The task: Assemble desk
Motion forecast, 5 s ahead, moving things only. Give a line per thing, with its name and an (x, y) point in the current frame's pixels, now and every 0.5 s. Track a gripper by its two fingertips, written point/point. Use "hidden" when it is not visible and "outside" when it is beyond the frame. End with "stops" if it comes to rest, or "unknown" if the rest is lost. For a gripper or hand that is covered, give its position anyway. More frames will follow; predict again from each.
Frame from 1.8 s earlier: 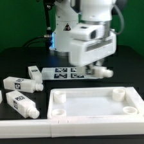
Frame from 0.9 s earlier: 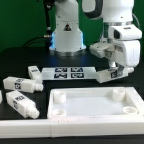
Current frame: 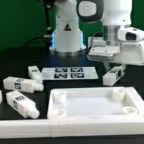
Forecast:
gripper: (120, 75)/(112, 74) (122, 72)/(107, 68) (131, 73)/(123, 68) (124, 73)/(124, 68) (108, 75)/(121, 71) (101, 73)/(122, 72) (98, 73)/(119, 74) (96, 72)/(115, 73) (96, 72)/(116, 74) (96, 73)/(116, 75) (103, 76)/(122, 79)

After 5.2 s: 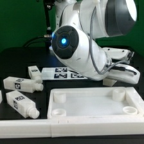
white desk leg: (113, 76) (115, 76) (106, 56) (107, 56) (112, 60) (136, 63) (134, 67) (133, 71) (134, 77) (135, 80) (135, 81)
gripper: (103, 76)/(122, 79) (108, 77)/(116, 79) (98, 56)/(108, 56) (99, 55)/(110, 53) (104, 54)/(117, 51) (135, 50)/outside (126, 57)/(139, 55) (125, 58)/(138, 57) (129, 66)/(142, 65) (129, 68)/(142, 66) (129, 68)/(142, 67)

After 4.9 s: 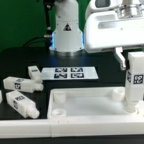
white desk leg: (136, 81) (134, 83) (128, 89) (128, 90) (128, 90) (128, 90) (129, 89) (132, 90) stops
white desk top: (93, 104) (93, 104) (89, 103) (88, 103) (88, 103) (89, 103) (90, 104) (93, 104) stops
gripper: (129, 68)/(142, 67) (127, 70)/(140, 69) (120, 78)/(133, 77) (116, 77)/(138, 75) (112, 77)/(142, 73) (116, 74)/(141, 72) (124, 73)/(138, 73) (131, 73)/(139, 76) (124, 73)/outside (119, 76)/outside (125, 78)/outside

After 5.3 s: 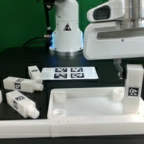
gripper: (127, 78)/(142, 77) (129, 76)/(139, 79) (126, 75)/(141, 81) (124, 76)/outside (121, 77)/outside (127, 76)/(142, 76) (125, 75)/(135, 77) (130, 74)/(133, 78) (133, 73)/(134, 78) (127, 70)/outside (119, 76)/outside

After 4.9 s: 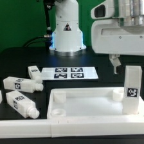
gripper: (122, 74)/outside (121, 78)/outside (127, 77)/(137, 80) (131, 77)/(134, 81) (125, 68)/(137, 74) (123, 67)/(136, 73) (95, 64)/(114, 67) (82, 69)/(109, 70) (48, 79)/(76, 78) (39, 83)/(68, 80) (22, 91)/(46, 82)

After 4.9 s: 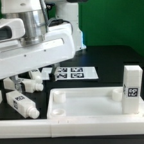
white desk leg: (22, 104) (22, 104) (22, 104) (28, 99) (42, 84) (56, 76) (75, 68) (80, 67) (86, 69) (82, 72) (80, 75)
gripper: (24, 90)/(50, 81) (15, 94)/(36, 83) (10, 110)/(31, 99) (14, 106)/(23, 102) (22, 86)/(30, 81) (46, 80)/(50, 76) (75, 69)/(75, 66) (76, 69)/(74, 66) (88, 70)/(83, 66) (87, 76)/(80, 73) (82, 77)/(74, 75)

